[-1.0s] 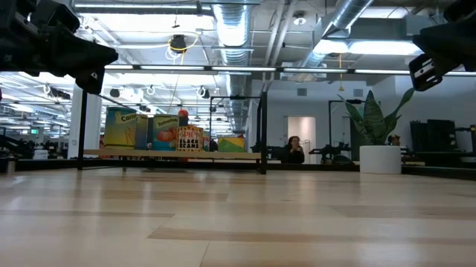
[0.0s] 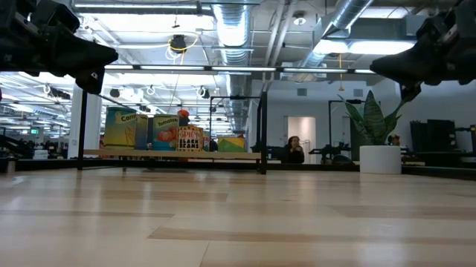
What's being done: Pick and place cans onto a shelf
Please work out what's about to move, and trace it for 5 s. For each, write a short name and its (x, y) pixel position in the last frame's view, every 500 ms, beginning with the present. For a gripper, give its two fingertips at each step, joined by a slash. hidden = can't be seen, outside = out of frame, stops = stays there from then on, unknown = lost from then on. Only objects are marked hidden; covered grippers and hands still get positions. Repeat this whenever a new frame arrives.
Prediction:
robot's left gripper: (116, 56)/(115, 55) (116, 56)/(115, 55) (116, 56)/(115, 55) (116, 56)/(115, 55) (116, 56)/(115, 55) (116, 56)/(115, 55) (117, 58)/(115, 57) (119, 74)/(118, 73) (117, 55)/(115, 54) (122, 62)/(121, 60) (122, 62)/(121, 61)

